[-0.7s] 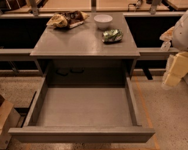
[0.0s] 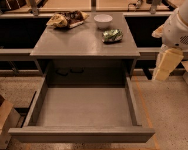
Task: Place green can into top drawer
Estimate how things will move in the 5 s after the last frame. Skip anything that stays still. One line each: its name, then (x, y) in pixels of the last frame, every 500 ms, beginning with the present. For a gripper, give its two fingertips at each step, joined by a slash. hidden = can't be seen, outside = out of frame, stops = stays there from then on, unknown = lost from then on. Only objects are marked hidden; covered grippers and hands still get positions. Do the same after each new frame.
robot gripper: (157, 82)/(154, 78) (138, 70)/(136, 66) (128, 63)/(126, 59) (121, 58)/(119, 53) (114, 53)/(112, 48) (110, 51)/(109, 45) (106, 50)/(106, 43) (104, 50)/(105, 41) (105, 49)/(106, 39) (106, 47)/(107, 37) (105, 45)/(106, 35)

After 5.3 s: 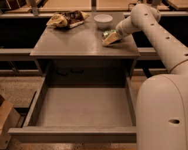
green can: (112, 36) (106, 35) (100, 35) (100, 35) (99, 35) (100, 39) (100, 45) (100, 53) (100, 60) (102, 77) (103, 72)
robot gripper: (104, 45)/(105, 35) (101, 44)/(103, 35) (101, 42)/(102, 35) (103, 42)/(104, 35) (103, 41)/(104, 35) (105, 44)/(105, 38) (106, 50)/(106, 44) (107, 57)/(106, 51) (108, 64)/(107, 58) (116, 79)/(114, 76) (119, 101)/(117, 98)

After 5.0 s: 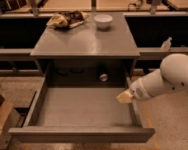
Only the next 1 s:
robot gripper: (119, 101)/(117, 98) (119, 107)/(117, 104) (119, 107)/(117, 104)

